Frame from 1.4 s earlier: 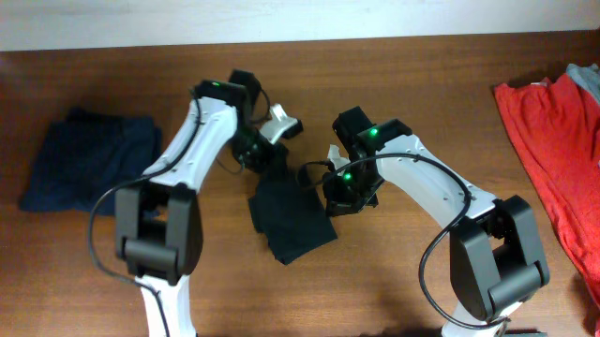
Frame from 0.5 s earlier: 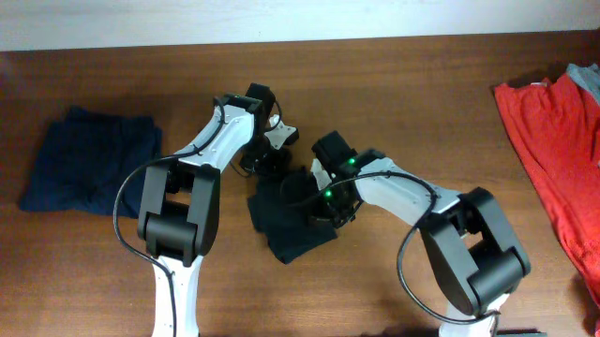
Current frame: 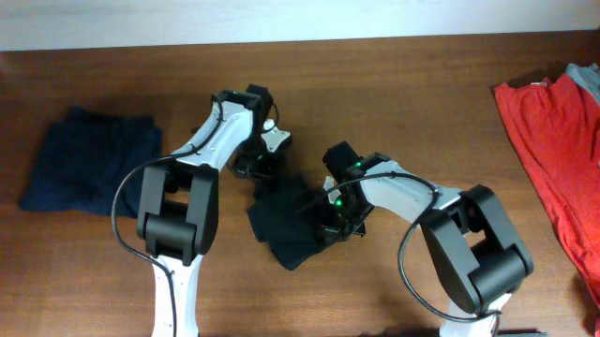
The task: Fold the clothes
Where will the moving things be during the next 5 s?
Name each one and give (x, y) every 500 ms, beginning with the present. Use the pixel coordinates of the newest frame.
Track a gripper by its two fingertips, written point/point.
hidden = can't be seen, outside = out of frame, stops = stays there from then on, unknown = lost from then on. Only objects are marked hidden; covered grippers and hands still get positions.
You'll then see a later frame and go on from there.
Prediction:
small black folded garment: (292, 220) (292, 220) (292, 220) (292, 220) (292, 220) (292, 220) (292, 220) (294, 220) (308, 230) (308, 230) (283, 211)
robot's left gripper: (272, 185)/(272, 185) (244, 147)/(266, 152) (238, 166)/(270, 168) (199, 200)/(219, 193) (206, 217)/(237, 200) (233, 239)/(255, 218) (242, 233)/(270, 216) (262, 227)/(288, 208) (287, 250)/(305, 231) (292, 245)/(293, 244) (275, 223)/(277, 223)
robot's right gripper: (319, 242)/(320, 242) (318, 221)/(323, 221) (312, 222)/(326, 222) (328, 227)/(345, 224) (321, 205)/(347, 199) (314, 198)/(314, 198) (310, 205)/(310, 205) (310, 206)/(310, 206) (310, 207)/(311, 207) (310, 207)/(311, 207) (331, 191)/(331, 191)

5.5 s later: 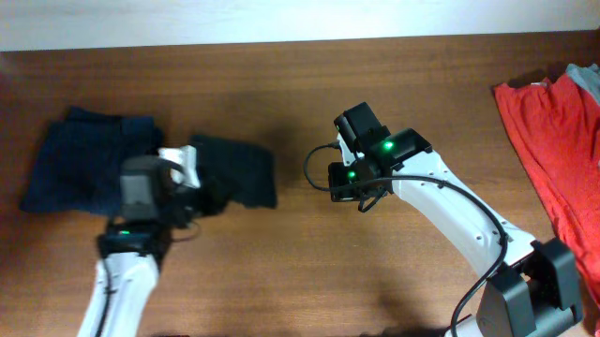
small black folded garment: (232, 171) (187, 166) (142, 161) (116, 157) (117, 157) (117, 157) (113, 163) (111, 167) stops
robot's left gripper: (237, 184)/(239, 184) (135, 145)/(136, 144) (120, 152)/(120, 151) (108, 174)/(115, 161) (62, 155)/(72, 139) (67, 144)/(72, 141) (102, 175)/(102, 175) (94, 185)/(94, 185) (42, 168)/(46, 164) (80, 193)/(82, 190) (65, 173)/(71, 167)
robot's right gripper: (339, 192)/(339, 192) (340, 193)/(340, 193) (342, 196)/(342, 196) (342, 197)/(342, 197) (344, 200)/(344, 200) (344, 203)/(345, 203) (328, 220)/(329, 220) (323, 227)/(323, 227) stops

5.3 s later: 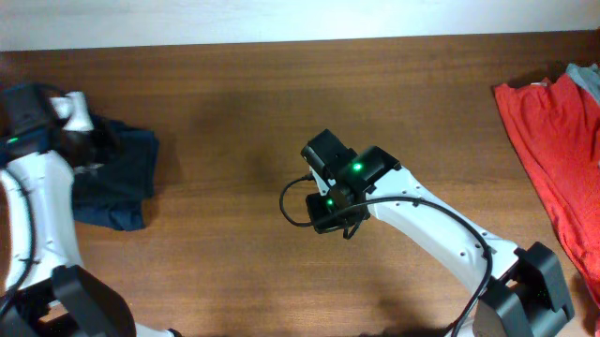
robot's left gripper: (109, 149)/(122, 143) (181, 133)/(203, 141) (111, 189)/(185, 209) (113, 214)/(186, 235) (115, 230)/(186, 251) (115, 230)/(186, 251) (116, 230)/(186, 251) (116, 230)/(186, 251) (116, 230)/(186, 251) (99, 192)/(176, 208) (108, 205)/(173, 201)
robot's right gripper: (321, 224)/(325, 223) (354, 141)/(365, 139) (421, 170)/(488, 156) (420, 171)/(488, 155) (460, 156)/(529, 161) (437, 211)/(487, 219) (423, 227)/(469, 234) (419, 232)/(464, 239) stops

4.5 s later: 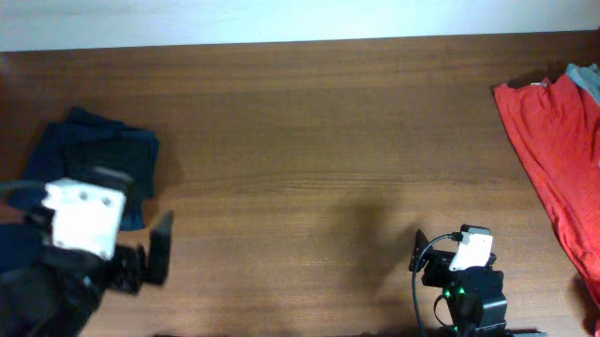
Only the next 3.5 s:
robot's left gripper: (99, 192)/(176, 208) (108, 205)/(173, 201) (141, 240)/(193, 233) (154, 238)/(202, 233) stops

